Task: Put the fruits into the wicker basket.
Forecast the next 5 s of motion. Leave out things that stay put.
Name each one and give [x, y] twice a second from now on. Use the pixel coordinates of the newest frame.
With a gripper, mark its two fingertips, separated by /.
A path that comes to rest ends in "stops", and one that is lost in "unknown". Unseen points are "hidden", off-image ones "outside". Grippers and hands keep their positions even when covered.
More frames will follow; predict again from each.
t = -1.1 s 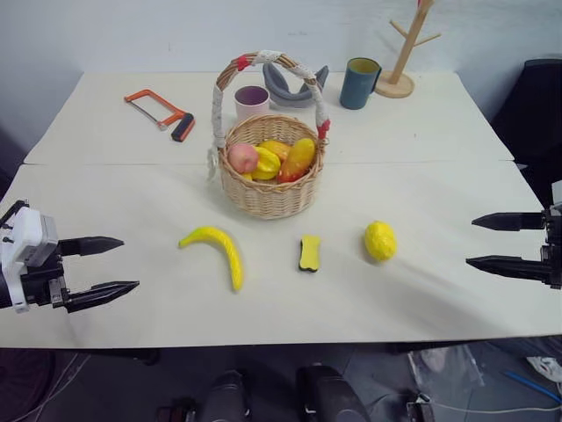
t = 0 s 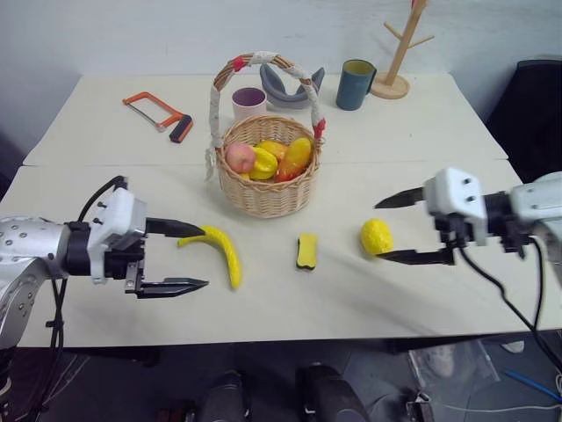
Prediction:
yellow and black sponge: [308, 252] [308, 252] [308, 245] [348, 217] [484, 243] [479, 262] [473, 281] [473, 281] [479, 284] [473, 280] [475, 280]
yellow banana: [221, 248] [221, 248] [222, 247] [226, 245] [221, 245] [224, 245] [227, 244] [229, 243] [232, 241] [238, 217] [273, 161]
yellow lemon: [378, 238] [378, 238] [379, 239] [382, 240] [377, 238] [380, 239] [384, 240] stops
wicker basket: [269, 158] [269, 158] [272, 158] [276, 158] [270, 158] [274, 158] [278, 158] [281, 158] [284, 159] [276, 158] [279, 156]
left gripper: [205, 232]/[209, 283] [233, 237]/[231, 291] [237, 233]/[238, 286] [255, 219]/[256, 275] [284, 203]/[283, 258] [254, 217]/[252, 248] [225, 230]/[220, 238] [249, 226]/[251, 230] [246, 230]/[248, 235] [249, 206]/[251, 211] [279, 144]/[282, 149]
right gripper: [374, 207]/[376, 256] [306, 227]/[322, 266] [303, 235]/[313, 251] [351, 213]/[350, 223] [487, 240]/[479, 248] [435, 222]/[429, 252] [382, 205]/[379, 256] [373, 212]/[362, 258] [380, 209]/[364, 256] [376, 204]/[362, 253] [374, 196]/[358, 243]

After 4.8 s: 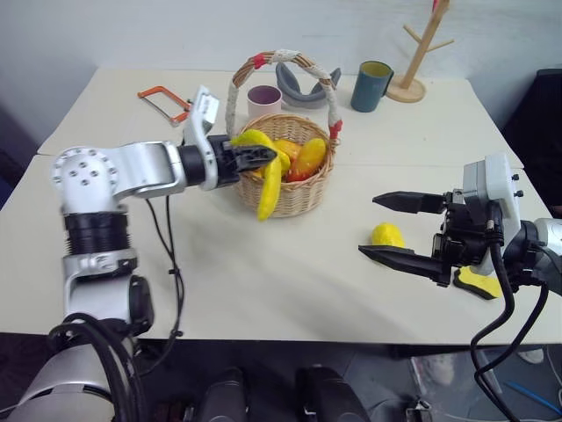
yellow and black sponge: [477, 282] [473, 278] [474, 279] [471, 274] [468, 273] hidden [467, 273] hidden [457, 265] stops
yellow banana: [266, 164] [283, 156] [283, 157] [278, 158] [273, 158] [272, 157] [270, 156] [264, 156] [260, 154] [264, 152] [378, 170]
yellow lemon: [387, 242] [384, 240] [385, 240] [382, 238] [378, 234] [343, 199] [271, 148] [252, 163] [249, 174] [252, 173] [358, 189]
wicker basket: [282, 157] [276, 155] [277, 155] [274, 155] [268, 155] [267, 155] [265, 153] [258, 153] [254, 151] [259, 149] [380, 164]
left gripper: [274, 150]/[277, 156] [285, 134]/[289, 140] [263, 165]/[270, 196] [250, 194]/[250, 247] [269, 188]/[266, 243] [228, 178]/[236, 222] [200, 163]/[216, 205] [199, 151]/[219, 193] [204, 143]/[223, 185] [214, 144]/[233, 186] [249, 151]/[263, 190]
right gripper: [372, 200]/[358, 248] [376, 190]/[357, 236] [398, 205]/[376, 243] [419, 229]/[392, 258] [387, 229]/[365, 244] [351, 197]/[331, 213] [281, 149]/[263, 164] [304, 127]/[277, 145] [314, 122]/[288, 134] [311, 123]/[299, 127] [440, 143]/[432, 148]

